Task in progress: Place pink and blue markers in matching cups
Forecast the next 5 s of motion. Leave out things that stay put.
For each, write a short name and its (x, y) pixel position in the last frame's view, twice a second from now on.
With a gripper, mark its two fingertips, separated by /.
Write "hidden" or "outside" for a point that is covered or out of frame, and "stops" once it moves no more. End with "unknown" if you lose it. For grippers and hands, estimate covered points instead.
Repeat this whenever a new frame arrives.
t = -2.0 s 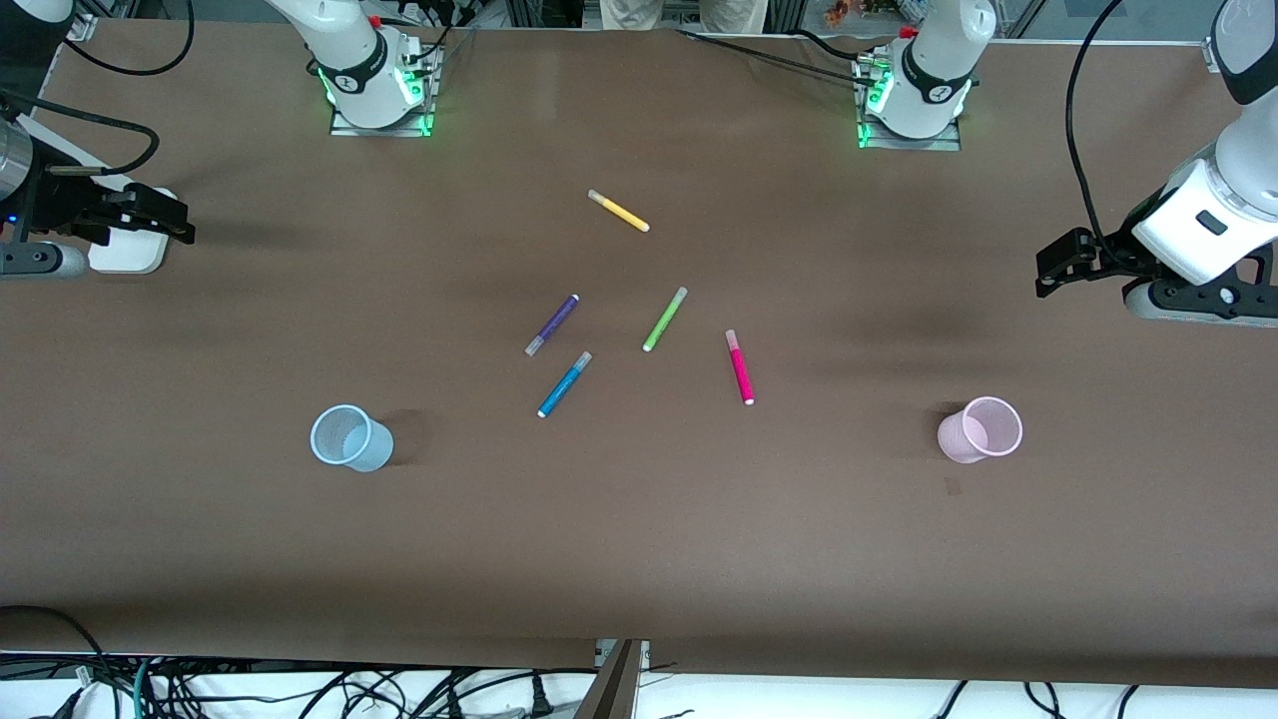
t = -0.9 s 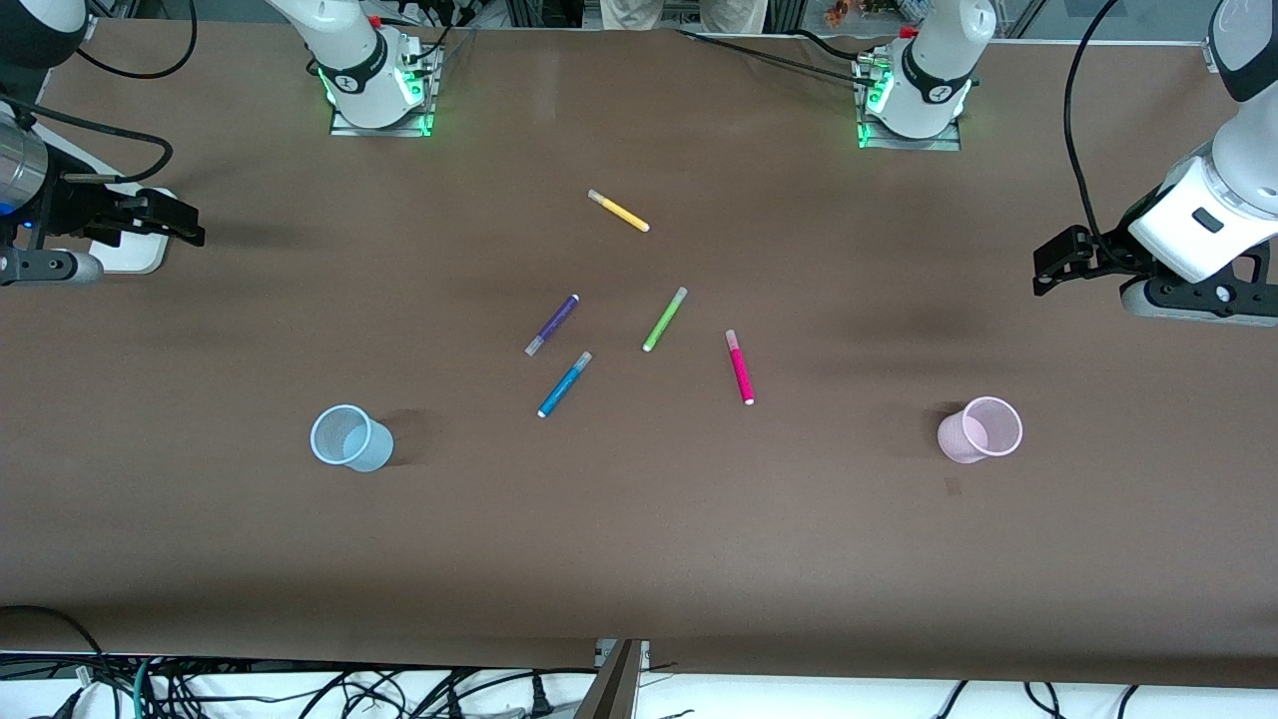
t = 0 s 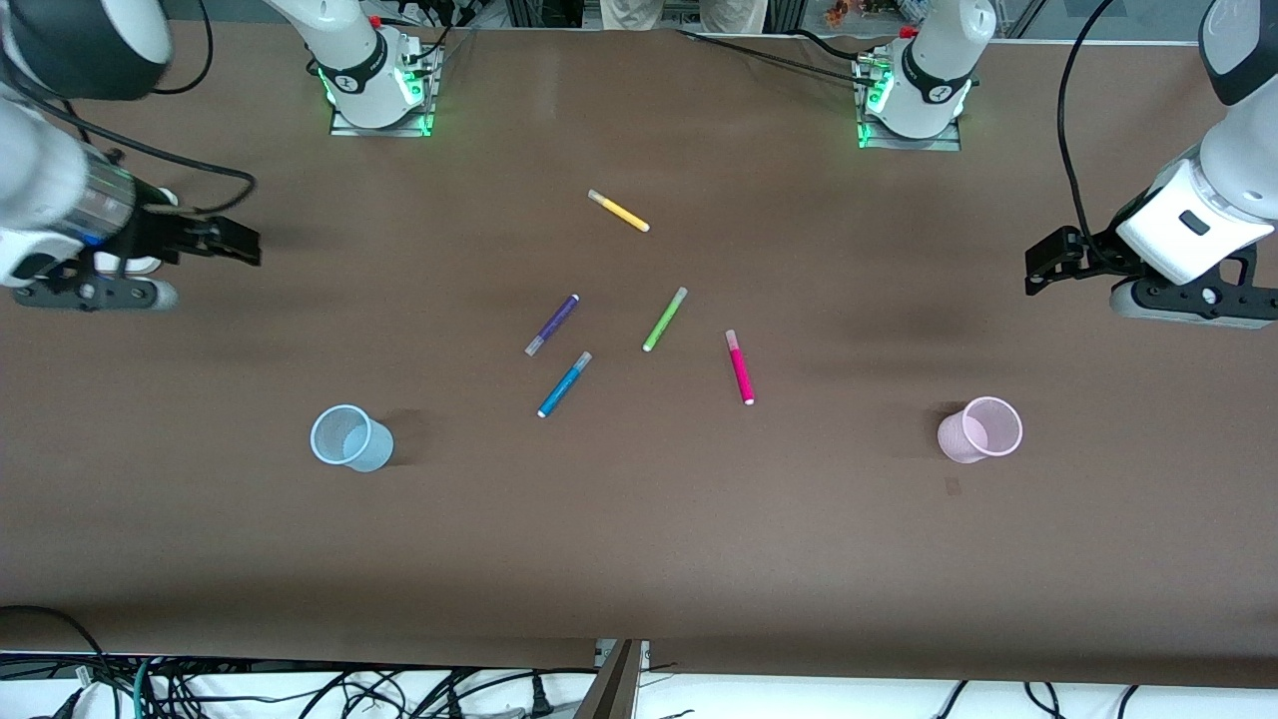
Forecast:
blue marker: (563, 385) (563, 385) (563, 385) (563, 385) (563, 385) (563, 385) (567, 389) (569, 394) (517, 393) (400, 380) (378, 390)
pink marker: (739, 367) (739, 367) (739, 367) (739, 367) (739, 367) (739, 367) (739, 367) (739, 367) (737, 367) (774, 366) (854, 381)
robot's left gripper: (1030, 287)/(1110, 295) (962, 294)/(1033, 305) (862, 311)/(926, 314) (764, 334)/(821, 339) (744, 352)/(797, 359) (721, 347)/(771, 352) (708, 340)/(758, 340) (713, 340)/(748, 339) (729, 339)/(738, 339) (770, 324)/(780, 325) (887, 333)/(898, 337)
robot's right gripper: (180, 256)/(253, 258) (300, 313)/(365, 326) (423, 352)/(476, 376) (501, 372)/(545, 398) (531, 382)/(571, 407) (538, 383)/(579, 407) (547, 388)/(579, 406) (561, 399)/(569, 404) (504, 401)/(513, 406) (388, 389)/(396, 394) (341, 402)/(345, 408)

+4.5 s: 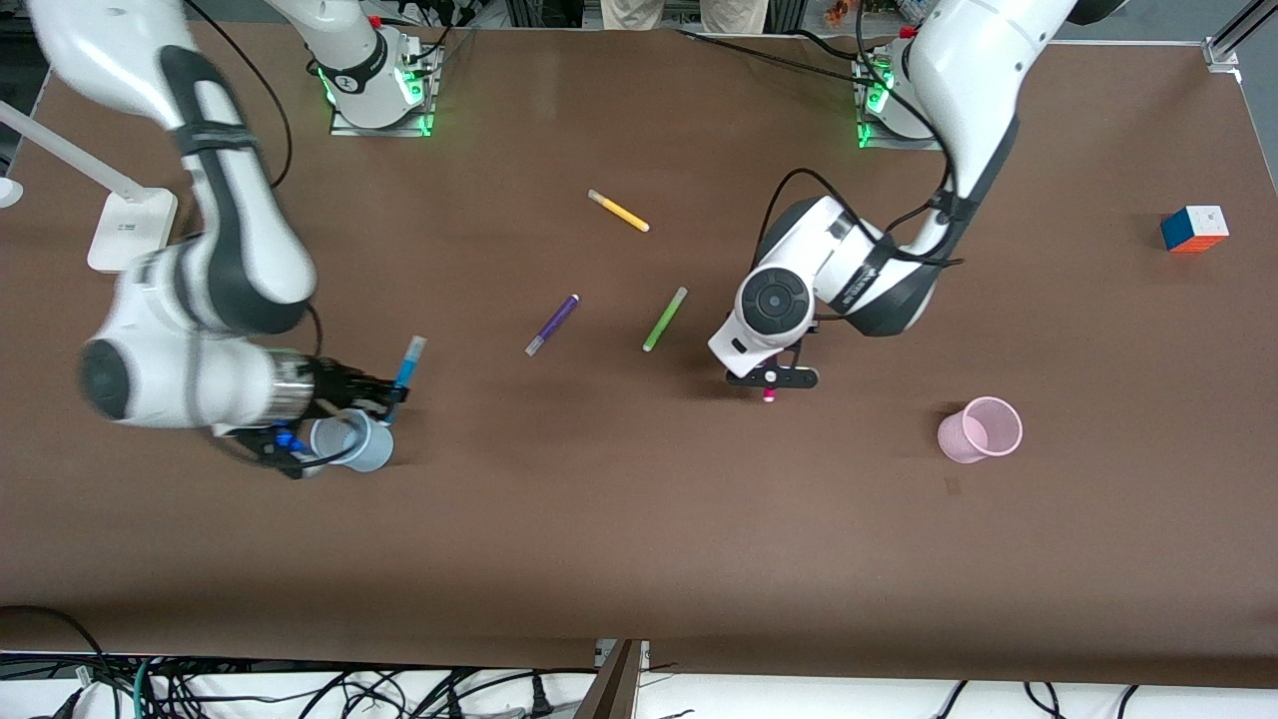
blue marker: (401, 379) (380, 389) (358, 399) (345, 409) (349, 418) (353, 427) stops
pink marker: (769, 365) (850, 380) (930, 394) (985, 407) (985, 416) (986, 425) stops
robot's left gripper: (765, 326)/(776, 326) (879, 331)/(890, 335) (992, 342)/(1001, 350) (1077, 363)/(1084, 374) (1063, 391)/(1067, 402) (1043, 393)/(1047, 406) (1019, 375)/(1038, 425) (1018, 363)/(1071, 401) (975, 375)/(1046, 389) (983, 388)/(1059, 394) (1026, 379)/(1106, 379)
robot's right gripper: (394, 389)/(402, 394) (341, 401)/(345, 407) (348, 406)/(350, 413) (345, 408)/(347, 421) (320, 407)/(327, 435) (219, 386)/(256, 403) (113, 278)/(184, 293) (141, 258)/(217, 270) (165, 259)/(240, 271) (166, 254)/(240, 268) (156, 241)/(227, 257)

